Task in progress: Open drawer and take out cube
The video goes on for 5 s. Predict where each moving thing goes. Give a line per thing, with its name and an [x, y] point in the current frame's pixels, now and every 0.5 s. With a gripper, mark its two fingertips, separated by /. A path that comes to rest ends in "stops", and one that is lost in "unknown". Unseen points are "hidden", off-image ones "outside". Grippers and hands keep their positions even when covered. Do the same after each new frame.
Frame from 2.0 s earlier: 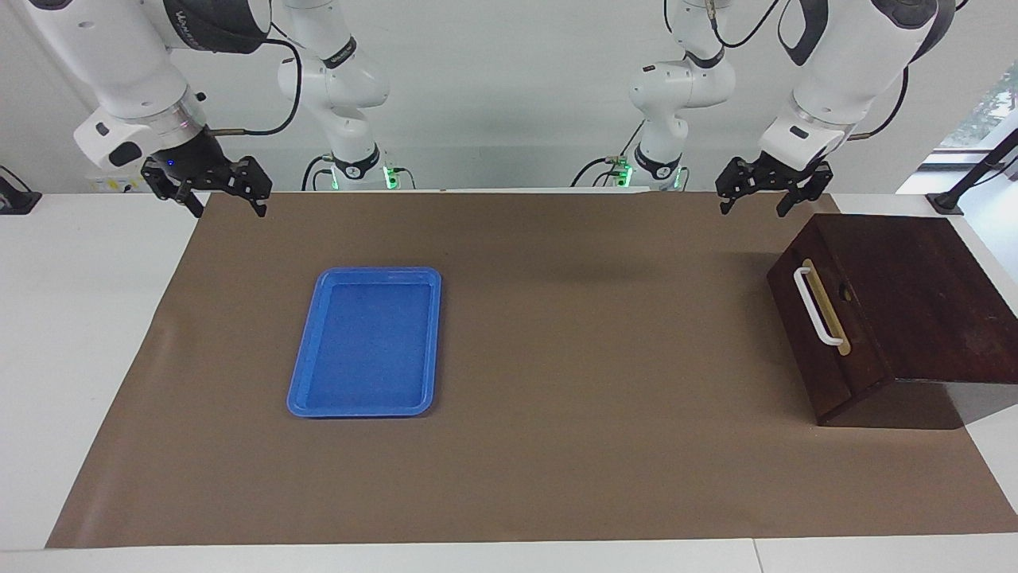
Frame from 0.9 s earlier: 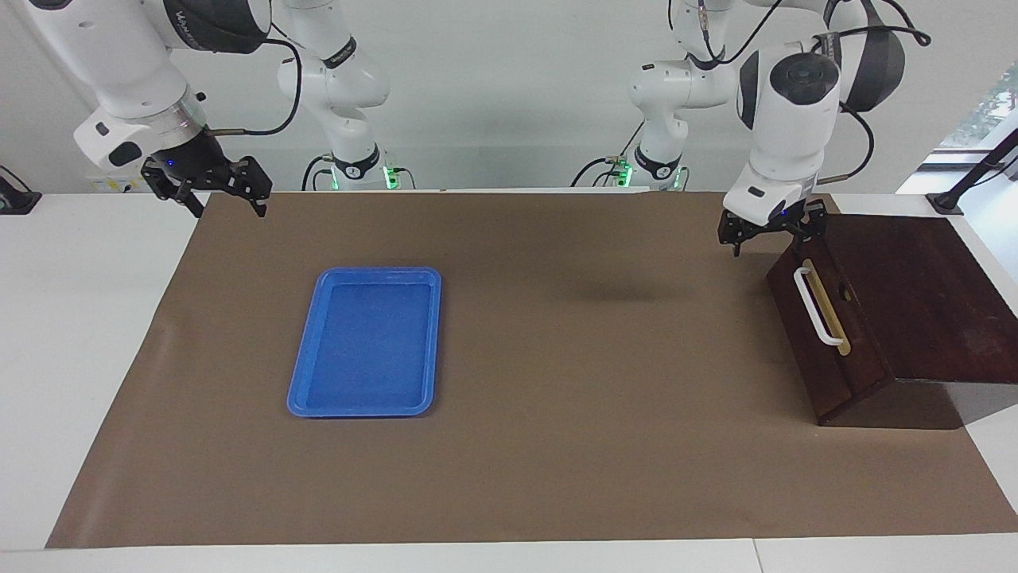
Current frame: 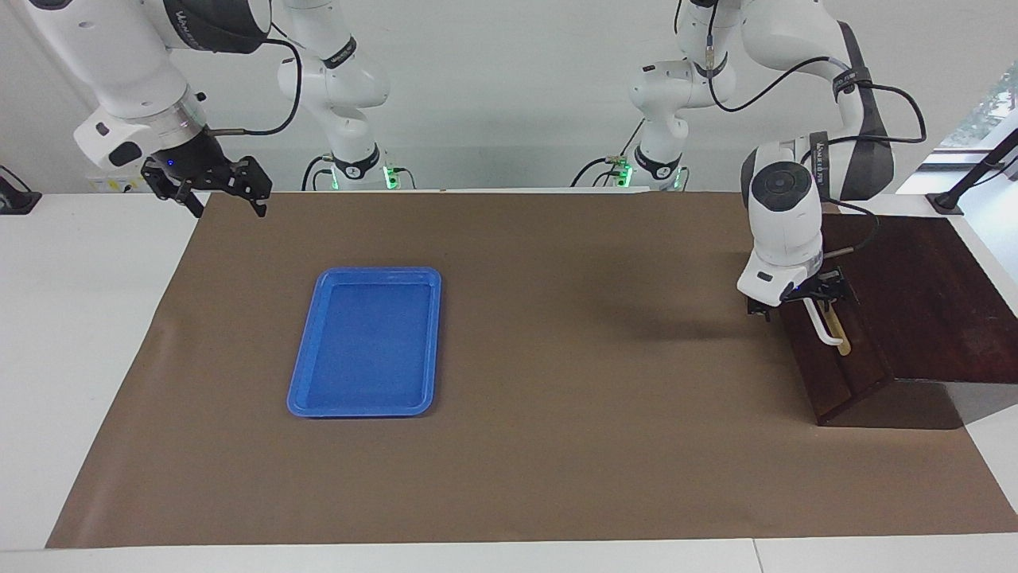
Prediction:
wooden drawer with white handle: [880, 314] [880, 314] [880, 314] [871, 315] [837, 315] [824, 315] [815, 315] stops
yellow cube: hidden hidden hidden [848, 302] [816, 304] [805, 304] stops
robot's left gripper: [770, 317]/[823, 307] [769, 323]/[821, 315] [768, 326]/[819, 318] [754, 328]/[805, 321] [721, 328]/[772, 324] [712, 327]/[762, 324] [706, 326]/[756, 324] [701, 316]/[752, 312] [713, 282]/[767, 274] [766, 266]/[813, 249] [822, 281]/[838, 250]

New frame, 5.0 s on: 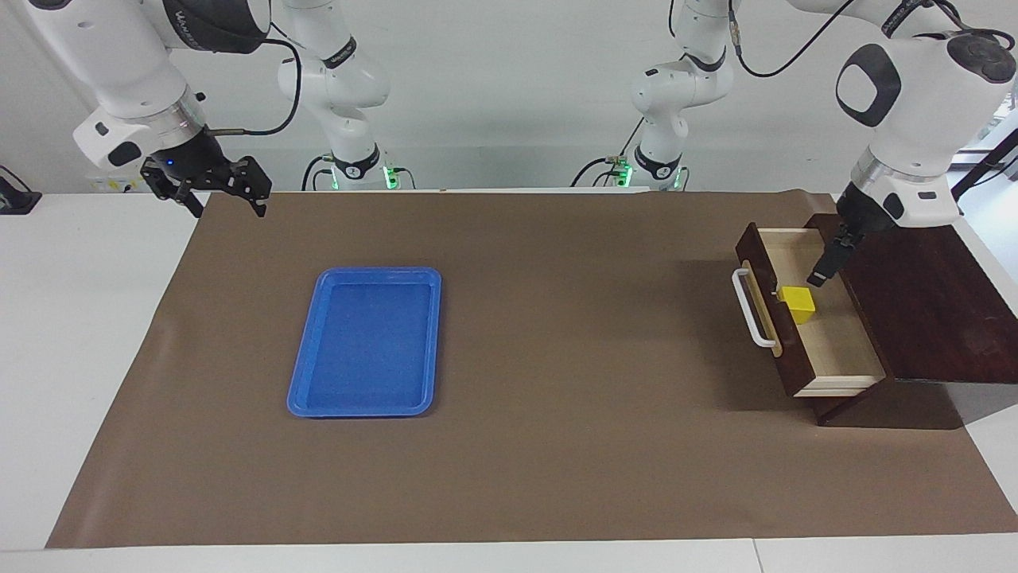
yellow cube: [797, 304] [797, 304] [797, 304] [797, 304] [797, 304] [797, 303] [798, 301] [804, 278] [694, 263] [619, 280] [606, 287]
robot's left gripper: [820, 281]/[837, 250] [844, 299]/[834, 259] [820, 316]/[805, 275] [809, 320]/[795, 280] [807, 323]/[793, 285] [805, 321]/[793, 289] [806, 317]/[797, 294] [815, 280]/[807, 254] [697, 274]/[688, 249] [626, 298]/[617, 274] [618, 304]/[610, 280]
robot's right gripper: [201, 213]/[260, 212] [201, 213]/[260, 212] [201, 213]/[260, 212] [201, 213]/[260, 212] [202, 213]/[260, 213] [202, 213]/[260, 213] [214, 212]/[265, 217] [249, 208]/[288, 222] [322, 217]/[341, 246] [424, 252]/[435, 290] [504, 270]/[513, 309]

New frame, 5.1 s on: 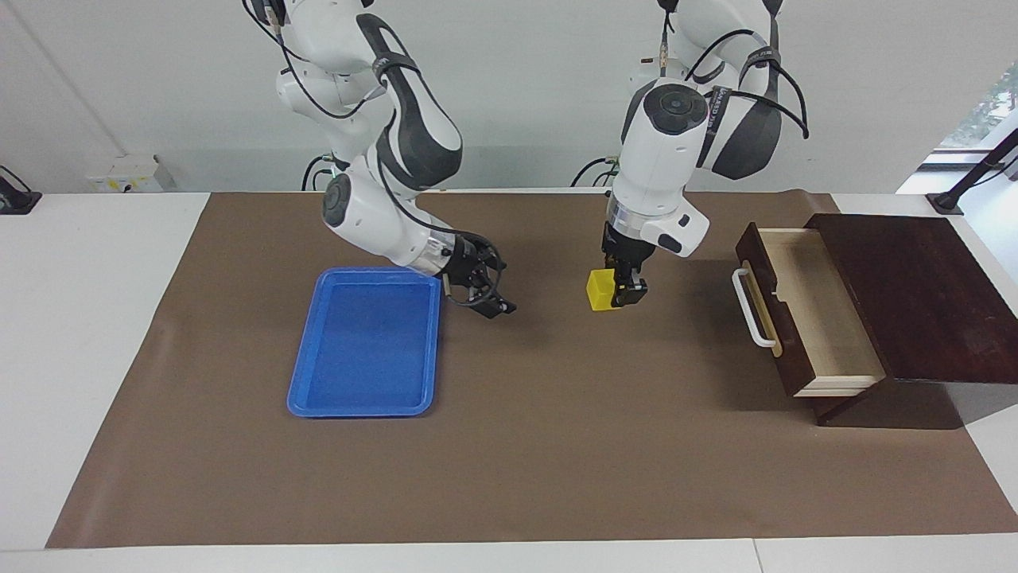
yellow cube: [604, 288] [600, 289] [597, 290] [595, 290] [594, 290] [593, 290] [593, 290] [592, 290] [591, 290] [587, 294] [556, 309]
robot's right gripper: [518, 274]/[527, 312] [561, 294]/[566, 336] [581, 286]/[589, 327] [583, 281]/[593, 321] [585, 277]/[597, 317] [584, 279]/[595, 318] [589, 288]/[595, 313] [589, 289]/[595, 313] [589, 290]/[595, 313] [586, 292]/[592, 315] [557, 307]/[561, 332]

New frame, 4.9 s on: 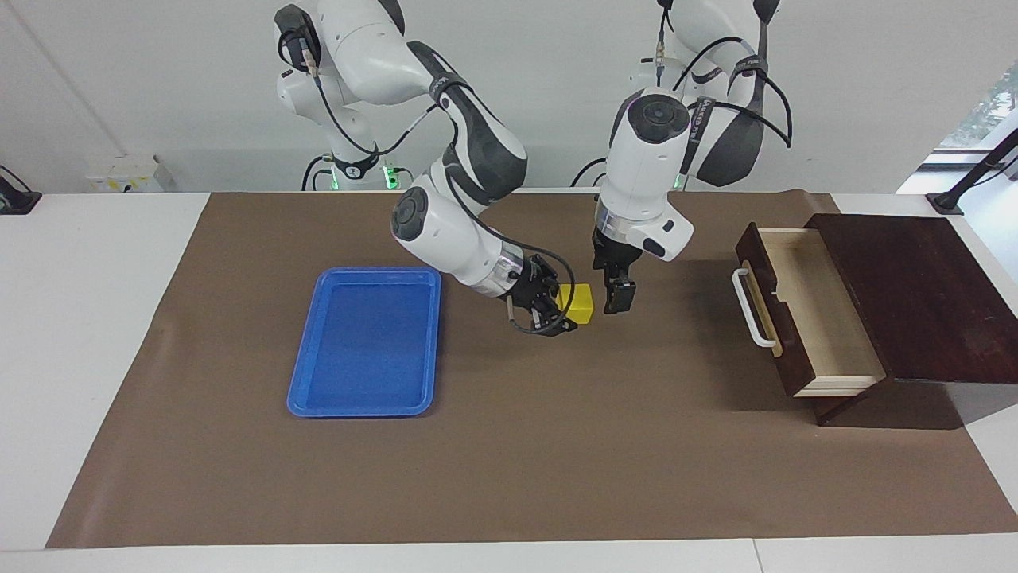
wooden drawer with white handle: [814, 315] [814, 315] [814, 315] [820, 314] [852, 314] [874, 314] stops
yellow cube: [576, 302] [471, 338] [395, 350] [379, 341] stops
robot's left gripper: [611, 311]/[600, 270] [643, 320]/[633, 278] [722, 331]/[716, 289] [776, 334]/[768, 293] [817, 332]/[812, 291] [835, 329]/[832, 288] [835, 329]/[833, 288] [811, 316]/[822, 279] [785, 277]/[819, 255] [754, 253]/[798, 241] [738, 229]/[783, 218]
robot's right gripper: [567, 303]/[571, 327] [465, 338]/[466, 365] [388, 345]/[387, 370] [380, 337]/[380, 361] [379, 334]/[379, 356] [378, 331]/[378, 353] [377, 327]/[377, 356] [375, 323]/[375, 360] [361, 307]/[363, 346] [290, 267]/[316, 292] [207, 227]/[263, 230]

